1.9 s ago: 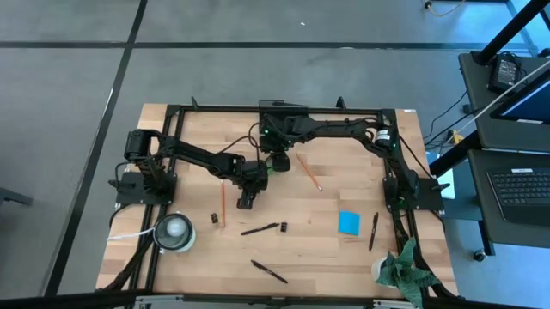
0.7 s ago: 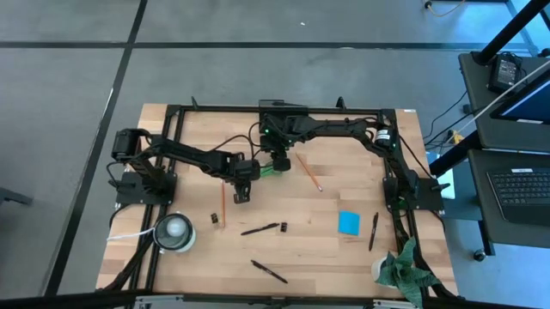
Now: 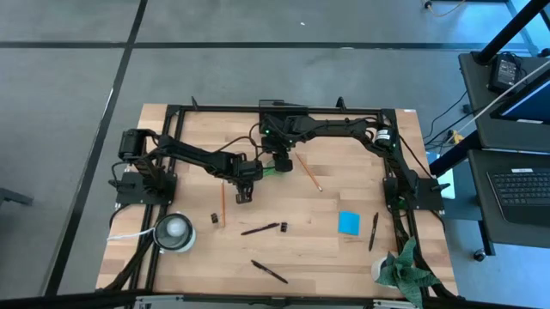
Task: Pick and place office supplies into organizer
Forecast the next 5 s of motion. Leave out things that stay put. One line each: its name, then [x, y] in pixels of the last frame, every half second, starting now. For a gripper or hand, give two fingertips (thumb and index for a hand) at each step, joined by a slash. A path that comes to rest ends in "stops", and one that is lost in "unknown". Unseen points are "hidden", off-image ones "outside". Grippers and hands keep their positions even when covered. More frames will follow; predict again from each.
green-handled scissors: [262, 173] [262, 173] [262, 173] [262, 169] [263, 165] [265, 148] hidden hidden hidden hidden hidden
human hand: outside outside outside outside outside outside [307, 296]/[309, 279] [312, 284]/[314, 266] [310, 281]/[312, 263] [307, 279]/[309, 261] [303, 280]/[305, 261]
robot's left gripper: [247, 184]/[247, 184] [248, 184]/[248, 184] [248, 184]/[248, 184] [249, 184]/[249, 184] [252, 178]/[252, 182] [246, 168]/[247, 173] stops
robot's right gripper: [274, 159]/[273, 152] [274, 161]/[273, 154] [277, 165]/[276, 159] [277, 163]/[277, 162] [278, 161]/[278, 160] [280, 131]/[280, 129] [289, 79]/[288, 77] [293, 73]/[292, 71] [292, 75]/[292, 73] [291, 79]/[290, 77] [289, 82]/[288, 81]

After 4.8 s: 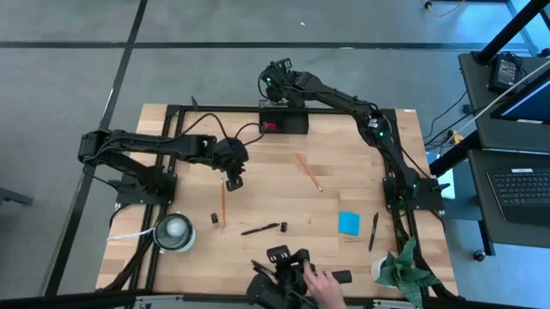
human hand: [304, 278]/[306, 260] [301, 282]/[303, 263] [297, 286]/[299, 267] [292, 289]/[293, 271] [286, 291]/[288, 274] [281, 291]/[283, 275] [282, 294]/[283, 279] [284, 296]/[285, 281] outside outside outside
robot's left gripper: [244, 167]/[245, 171] [244, 167]/[245, 171] [244, 166]/[245, 171] [244, 167]/[245, 171] [244, 167]/[245, 171] [244, 167]/[244, 171] [244, 167]/[244, 171] [244, 167]/[244, 171] [244, 166]/[245, 171] [248, 166]/[248, 170] [256, 161]/[257, 166]
robot's right gripper: [289, 81]/[289, 80] [288, 85]/[287, 83] [288, 86]/[288, 84] [286, 86]/[286, 85] [282, 91]/[281, 90] [279, 95]/[278, 93] [279, 98]/[276, 92] [277, 97]/[273, 88] [281, 131]/[284, 121] [299, 148]/[304, 139] [317, 181]/[322, 173]

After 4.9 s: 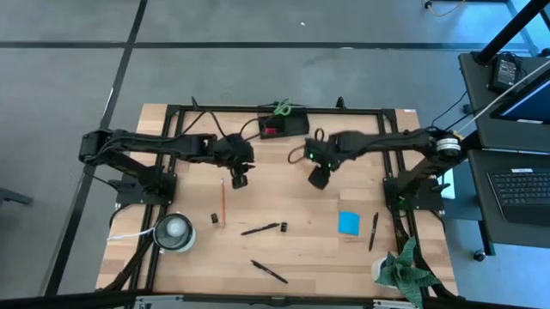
orange pencil: [308, 172] [306, 174] [303, 176] [300, 178] stops
robot's left gripper: [255, 162]/[255, 167] [260, 167]/[261, 171] [261, 169]/[261, 173] [263, 168]/[264, 172] [270, 176]/[270, 182] [274, 177]/[274, 182] [276, 174]/[275, 180] [277, 176]/[277, 182] [276, 181]/[276, 182] [275, 183]/[275, 183] [274, 185]/[274, 186]
robot's right gripper: [319, 174]/[325, 166] [315, 183]/[321, 175] [314, 187]/[320, 180] [317, 186]/[317, 186] [316, 186]/[316, 185] [315, 186]/[315, 185] [315, 186]/[315, 185] [314, 186]/[314, 185] [314, 186]/[314, 185] [309, 188]/[310, 181] [307, 182]/[311, 170]

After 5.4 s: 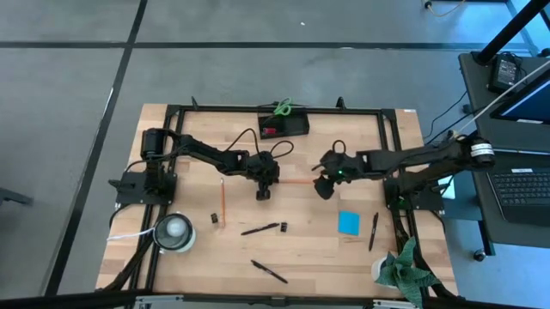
orange pencil: [298, 181] [298, 182] [298, 182] [298, 182] [298, 182] [297, 182] [294, 160] [286, 118] [286, 94] [281, 98] hidden
robot's left gripper: [275, 186]/[275, 186] [275, 186]/[275, 186] [275, 186]/[275, 186] [275, 186]/[275, 186] [275, 185]/[275, 186] [276, 183]/[276, 185] [269, 168]/[269, 173] [259, 165]/[259, 169] [252, 168]/[253, 172] stops
robot's right gripper: [314, 182]/[320, 174] [320, 188]/[324, 177] [321, 188]/[322, 178] [318, 189]/[319, 181] [318, 187]/[319, 183] [319, 186]/[319, 184] [318, 177]/[318, 176] [312, 120]/[312, 119] [310, 93]/[310, 92] [301, 87]/[300, 86] [296, 82]/[295, 81]

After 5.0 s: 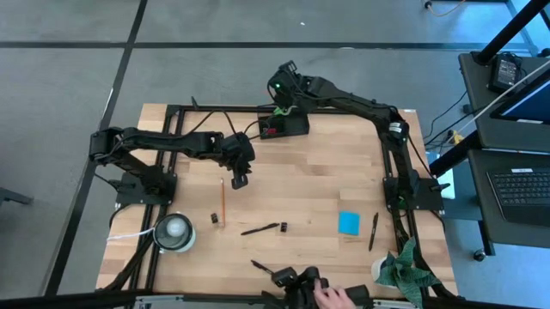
human hand: [315, 295]/[317, 279] [314, 305]/[316, 292] [309, 304]/[311, 291] [304, 301]/[306, 287] [304, 300]/[306, 285] [304, 299]/[305, 284] [304, 298]/[305, 282] outside outside outside outside
robot's left gripper: [250, 168]/[251, 172] [250, 166]/[251, 170] [250, 166]/[251, 170] [250, 165]/[251, 169] [250, 165]/[251, 169] [250, 165]/[251, 169] [250, 165]/[251, 169] [250, 165]/[251, 169] [238, 169]/[240, 173] [226, 184]/[228, 189] [224, 200]/[220, 209]
robot's right gripper: [296, 82]/[295, 81] [295, 88]/[295, 87] [293, 97]/[293, 96] [289, 101]/[288, 100] [293, 97]/[292, 96] [290, 102]/[289, 101] [289, 102]/[287, 100] [289, 98]/[287, 95] [291, 99]/[291, 95] [289, 124]/[290, 121] [302, 138]/[303, 135]

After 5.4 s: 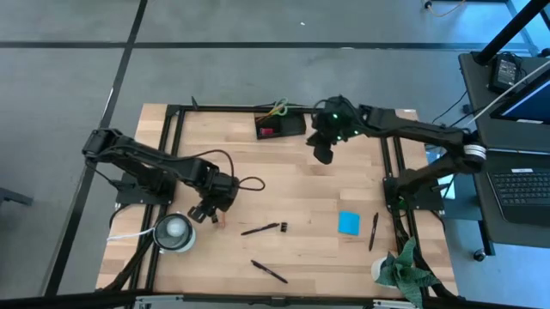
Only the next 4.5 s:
robot's left gripper: [221, 204]/[215, 212] [222, 209]/[215, 215] [219, 212]/[212, 217] [218, 216]/[214, 219] [218, 219]/[216, 221] [217, 220]/[217, 220] [235, 199]/[235, 199] [270, 139]/[270, 139] [275, 127]/[275, 127] [273, 129]/[273, 129]

